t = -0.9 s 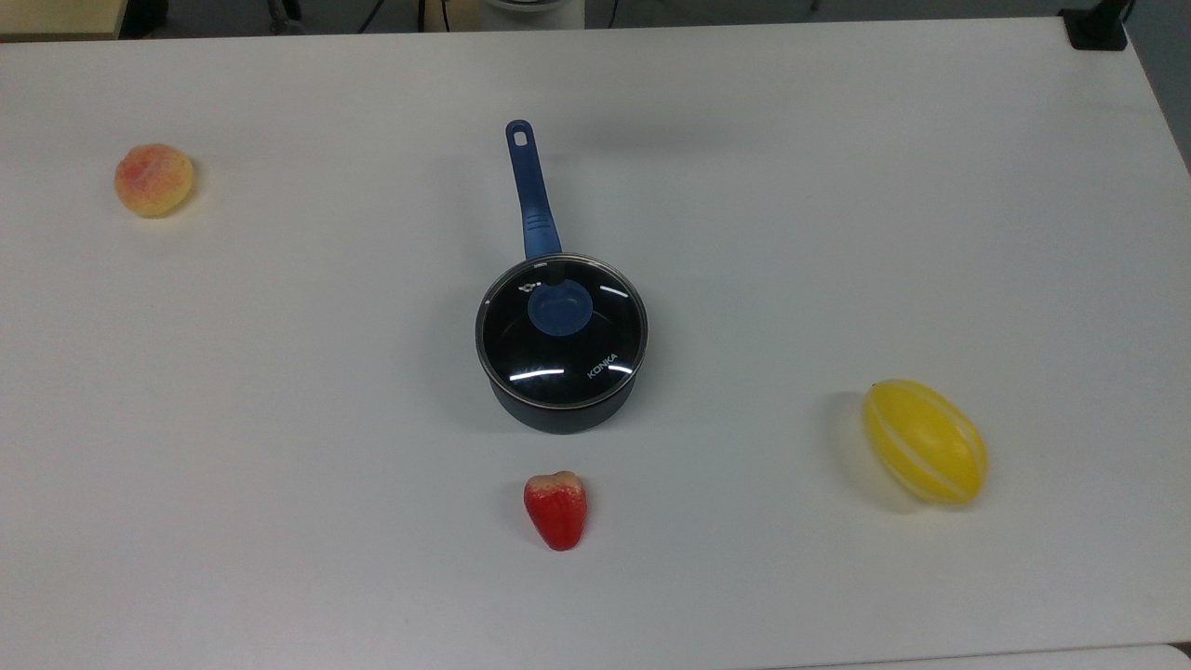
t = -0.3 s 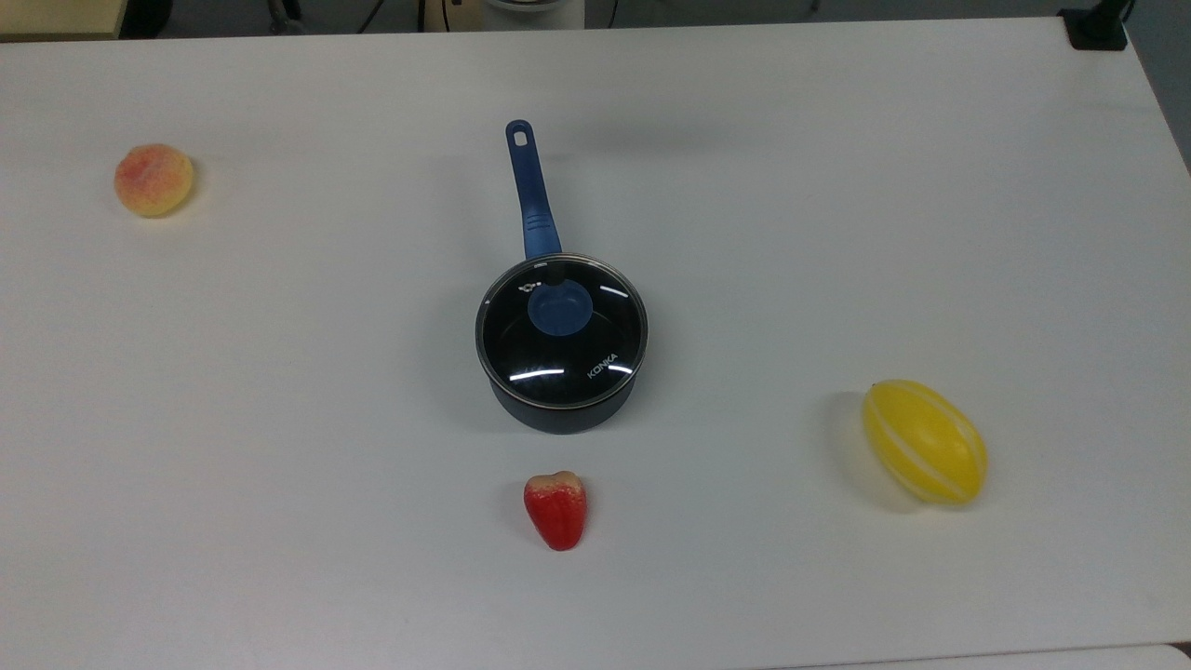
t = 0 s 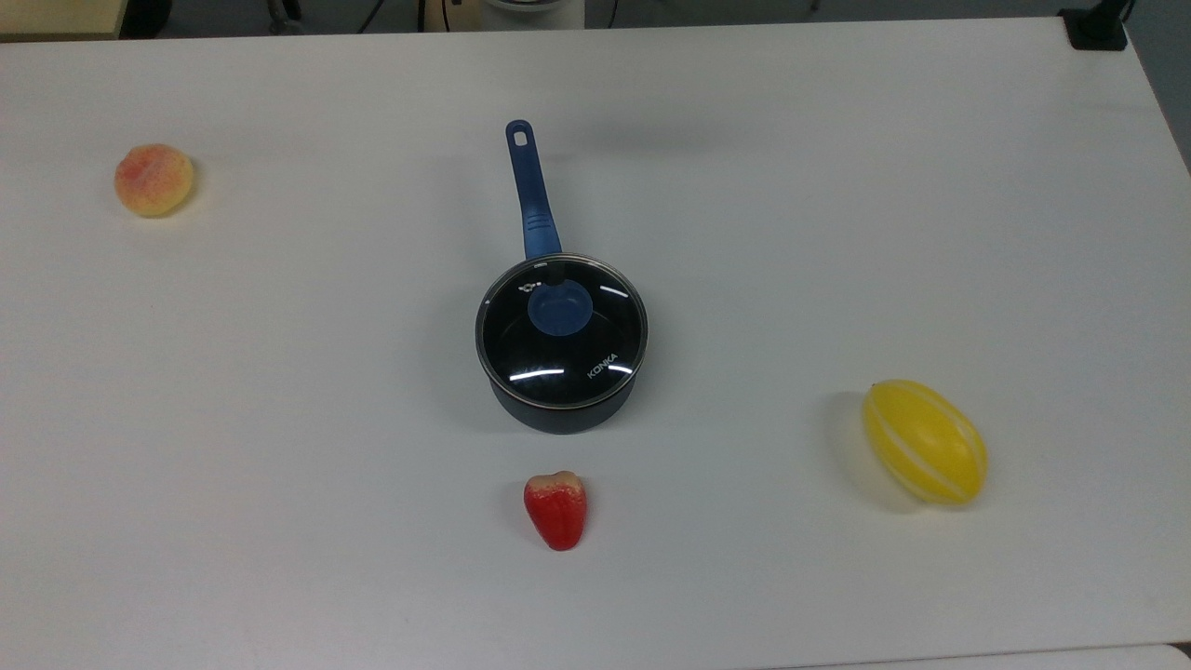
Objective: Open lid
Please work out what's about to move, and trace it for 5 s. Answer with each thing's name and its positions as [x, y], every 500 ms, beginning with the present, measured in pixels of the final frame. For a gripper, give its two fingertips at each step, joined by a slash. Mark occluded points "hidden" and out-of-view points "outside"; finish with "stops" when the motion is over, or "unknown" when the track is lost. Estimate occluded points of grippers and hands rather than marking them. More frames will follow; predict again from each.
glass lid with blue knob: [560, 329] [560, 329] [560, 329] [560, 329] [560, 329] [560, 329] [560, 329] [573, 331] [575, 325] [546, 242] [492, 131]
gripper: [463, 0]/outside [466, 6]/outside [469, 87]/[574, 81] [478, 205]/[579, 205] [510, 279]/[604, 282] [511, 305]/[602, 308] [525, 315]/[601, 317] [536, 319]/[594, 320] [534, 313]/[594, 314] [508, 240]/[572, 241] [443, 119]/[507, 114]

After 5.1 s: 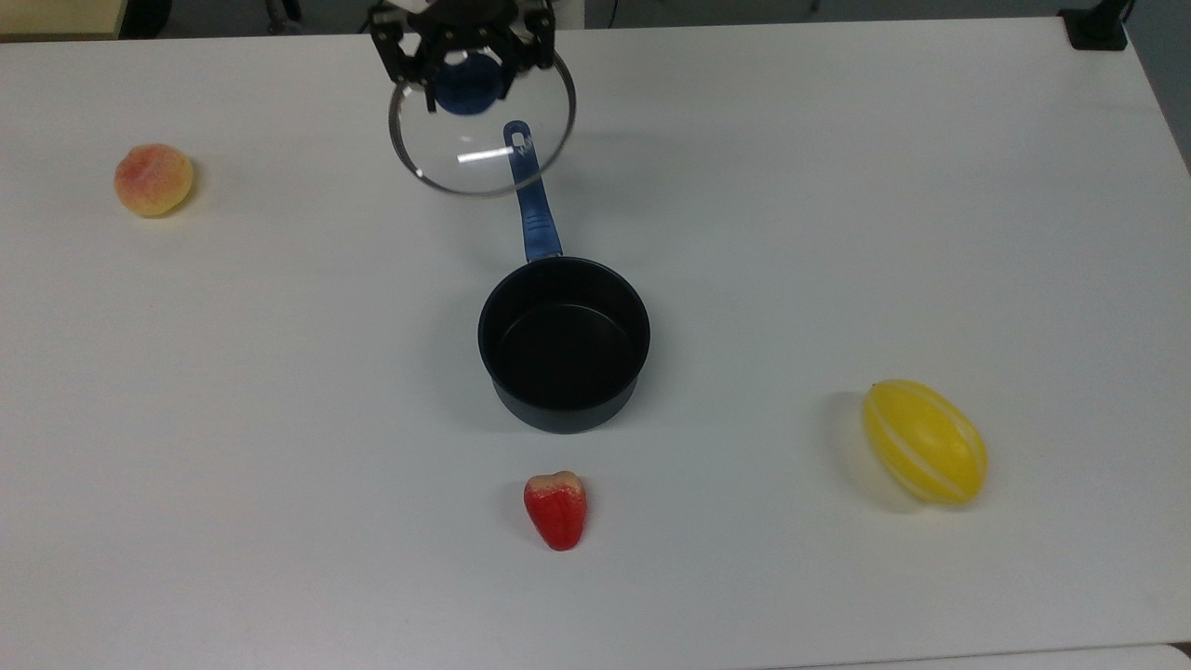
glass lid with blue knob: [482, 113] [424, 57] [392, 81] [405, 140] [432, 177] [439, 182] [438, 182] [422, 182] stops
gripper: [434, 103]/[498, 97] [378, 41]/[435, 31] [355, 77]/[407, 68] [373, 135]/[422, 127] [400, 165]/[449, 162] [403, 165]/[471, 165] [385, 148]/[460, 150] [339, 105]/[422, 116] [383, 22]/[478, 26] outside [456, 12]/[560, 6]

